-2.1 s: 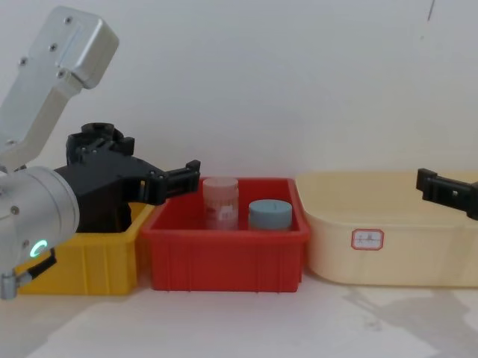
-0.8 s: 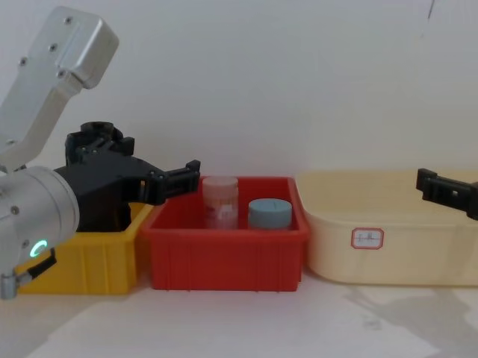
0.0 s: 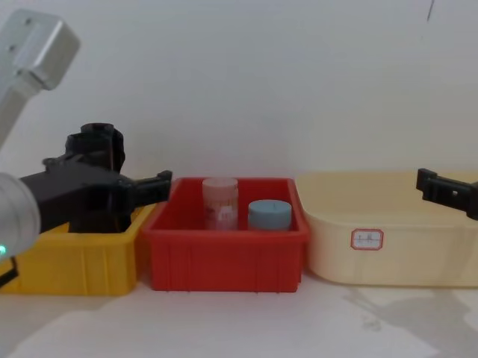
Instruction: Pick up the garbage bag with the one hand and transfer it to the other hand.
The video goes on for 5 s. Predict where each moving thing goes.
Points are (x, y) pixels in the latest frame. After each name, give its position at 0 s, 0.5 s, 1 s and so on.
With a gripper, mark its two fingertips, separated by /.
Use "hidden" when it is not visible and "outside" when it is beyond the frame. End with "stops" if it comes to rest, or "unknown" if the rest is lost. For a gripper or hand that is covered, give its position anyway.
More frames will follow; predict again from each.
black garbage bag roll: (92, 200) (92, 200) (92, 200) (92, 200) (89, 198) (85, 198) (84, 179) (100, 111) (138, 73) (198, 65) (248, 65)
left gripper: (167, 185)/(100, 162) (134, 191)/(63, 176) (116, 181)/(49, 169) (110, 174)/(42, 161) (111, 171)/(54, 159) (103, 170)/(69, 160) (102, 149)/(69, 139) (112, 76)/(81, 70) (145, 29)/(116, 27) (202, 17)/(176, 17) (251, 15)/(228, 16)
right gripper: (420, 181)/(477, 173) (420, 181)/(477, 173) (420, 181)/(477, 173) (420, 181)/(477, 173) (420, 181)/(477, 173) (420, 181)/(477, 173) (420, 181)/(477, 173) (420, 181)/(477, 173) (409, 172)/(473, 162) (378, 154)/(444, 141) (349, 141)/(412, 128)

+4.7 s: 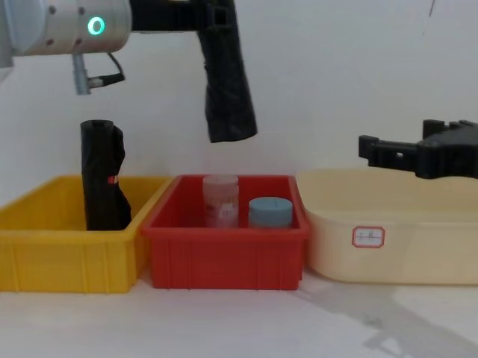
black garbage bag roll: (223, 65) (264, 65) (279, 68) (294, 71) (308, 74) (312, 78) stops
left gripper: (226, 16)/(202, 16) (268, 13)/(246, 15) (284, 15)/(262, 17) (300, 17)/(278, 19) (316, 19)/(294, 21) (320, 24)/(298, 25) stops
right gripper: (362, 147)/(426, 133) (341, 137)/(402, 125) (326, 132)/(387, 120) (312, 127)/(371, 114) (298, 122)/(356, 109) (286, 126)/(339, 117) (288, 126)/(329, 122) (291, 123)/(322, 124) (288, 126)/(309, 128) (290, 129)/(304, 131) (293, 130)/(302, 131)

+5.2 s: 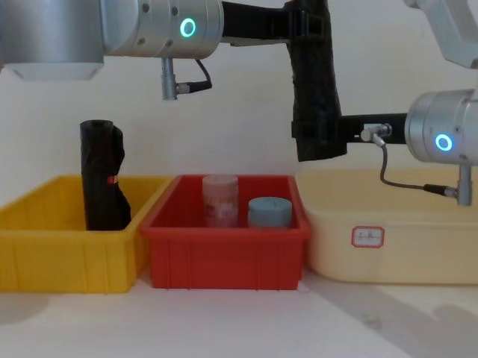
black garbage bag roll: (314, 80) (325, 103) (346, 174) (368, 218) (363, 223) (355, 225) stops
left gripper: (323, 25)/(299, 27) (333, 26)/(282, 33) (316, 19)/(255, 31) (278, 11)/(218, 24) (250, 7)/(190, 19) (240, 6)/(180, 18) (237, 6)/(177, 17) stops
right gripper: (294, 130)/(302, 131) (303, 130)/(317, 134) (339, 138)/(349, 141) (392, 142)/(406, 143) (424, 137)/(446, 139) (411, 137)/(437, 139) (378, 140)/(407, 140) (345, 142)/(377, 141) (321, 149)/(349, 145) (300, 160)/(328, 153) (283, 174)/(311, 166)

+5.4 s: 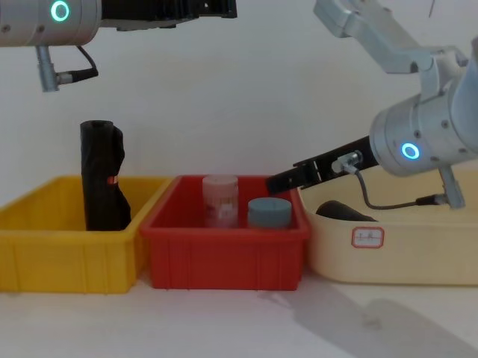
toothpick jar with blue lid: (270, 231) (270, 231) (270, 231) (270, 231) (270, 231) (269, 231) (268, 231) (269, 230) (276, 191) (335, 125) (418, 197)
right gripper: (269, 185)/(297, 175) (250, 188)/(277, 177) (238, 195)/(264, 185) (229, 204)/(256, 192) (228, 210)/(254, 199) (232, 214)/(255, 204) (238, 216)/(250, 209) (240, 214)/(252, 207) (254, 161)/(273, 153) (319, 91)/(342, 83) (379, 82)/(408, 77)

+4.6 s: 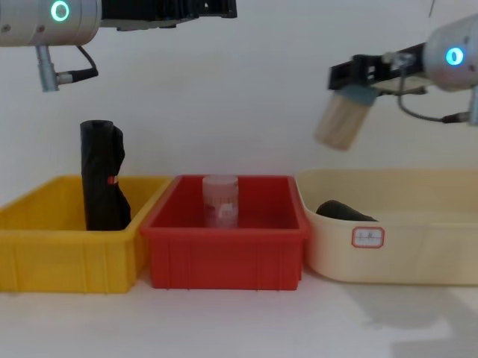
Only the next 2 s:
toothpick jar with blue lid: (347, 112) (436, 218) (462, 216) stops
left gripper: (234, 5)/(173, 17) (234, 5)/(173, 17) (233, 10)/(173, 22) (235, 40)/(176, 53) (239, 59)/(183, 72)
right gripper: (332, 78)/(356, 69) (391, 84)/(421, 78) (402, 92)/(431, 95) (382, 94)/(418, 105) (356, 98)/(403, 113)

